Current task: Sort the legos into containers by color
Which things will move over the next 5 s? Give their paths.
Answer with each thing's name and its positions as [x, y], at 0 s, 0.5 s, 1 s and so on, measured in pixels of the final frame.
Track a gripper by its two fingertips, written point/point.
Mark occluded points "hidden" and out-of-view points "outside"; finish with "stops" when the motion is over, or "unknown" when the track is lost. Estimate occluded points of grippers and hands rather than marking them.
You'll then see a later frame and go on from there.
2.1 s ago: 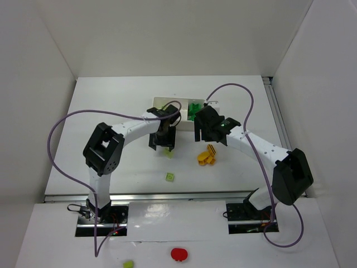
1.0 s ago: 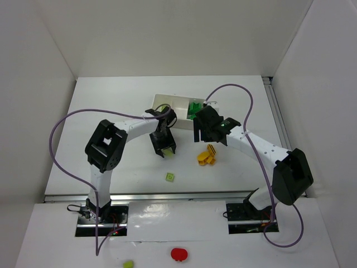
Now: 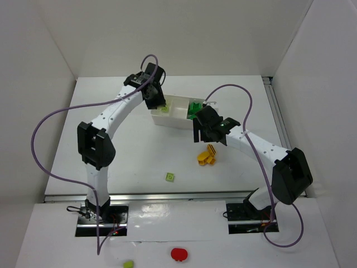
lime green lego brick: [170, 177] [170, 177] [170, 177] [170, 177] [163, 140] [160, 99] [162, 105] stops
yellow lego with black stripes: [211, 150] [211, 150] [211, 150] [211, 150] [211, 150] [211, 150] [211, 150] [212, 150] [212, 148] [205, 111] [182, 107]
robot's left gripper: [158, 108]/[164, 106] [155, 110]/[168, 107] [162, 163]/[177, 169] [166, 175]/[177, 180] [159, 160]/[165, 161] [158, 93]/[163, 92] [156, 104]/[169, 102] [170, 102]/[184, 102] [168, 103]/[182, 105] [157, 103]/[170, 103] [135, 110]/[149, 109]
robot's right gripper: [198, 138]/[214, 137] [200, 138]/[215, 137] [200, 138]/[215, 137] [205, 134]/[221, 135] [207, 132]/[223, 133] [208, 139]/[224, 141] [201, 155]/[216, 157] [208, 149]/[220, 151] [211, 146]/[214, 146] [205, 105]/[209, 105] [181, 101]/[184, 101]

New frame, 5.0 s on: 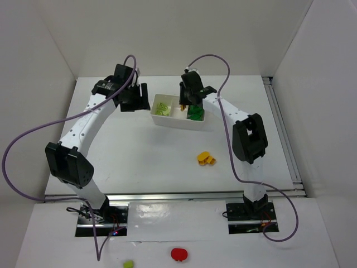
yellow lego with black stripes: [182, 107] [178, 114] hidden [178, 114] hidden hidden hidden hidden hidden hidden hidden
large rounded yellow lego: [203, 158] [203, 158] [203, 158] [203, 157] [200, 150] [187, 128] [180, 129] [178, 145] [175, 152] stops
small yellow lego brick: [211, 161] [211, 161] [211, 161] [211, 160] [209, 151] [196, 127] [189, 128] [187, 144] [184, 152] [187, 152] [189, 152]
robot's left gripper: [135, 110]/[149, 109] [139, 112]/[152, 111] [190, 146]/[203, 154] [195, 156]/[206, 163] [198, 155]/[204, 159] [178, 117]/[185, 119] [171, 141]/[178, 144] [168, 148]/[182, 153] [167, 152]/[178, 156] [172, 153]/[178, 155] [173, 154]/[179, 155]
robot's right gripper: [181, 101]/[184, 101] [176, 97]/[186, 98] [230, 107]/[244, 113] [236, 124]/[250, 132] [235, 125]/[249, 132] [231, 128]/[245, 135] [221, 132]/[235, 137] [208, 139]/[222, 142] [191, 152]/[204, 153] [180, 151]/[191, 152] [187, 149]/[197, 152]

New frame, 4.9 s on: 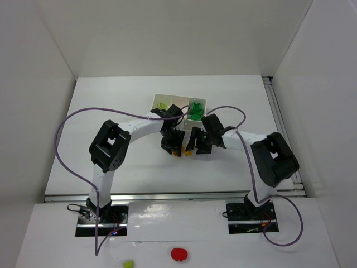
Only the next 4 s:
large rounded yellow lego: [177, 151] [176, 149] [178, 97] [181, 107] [178, 109] stops
small yellow lego brick: [189, 152] [189, 152] [189, 152] [189, 152] [189, 152] [189, 150] [182, 122] [178, 109] [177, 114]
robot's left gripper: [172, 154]/[178, 155] [172, 152]/[178, 153] [173, 105]/[179, 105] [176, 101]/[187, 101] [172, 98]/[183, 98] [155, 85]/[166, 84] [146, 102]/[159, 100] [132, 106]/[145, 104] [132, 106]/[146, 103]
robot's right gripper: [186, 150]/[196, 153] [187, 148]/[197, 151] [202, 135]/[215, 139] [207, 139]/[221, 143] [184, 146]/[198, 144] [186, 150]/[192, 149] [179, 108]/[185, 108] [173, 102]/[188, 102] [222, 95]/[239, 104]

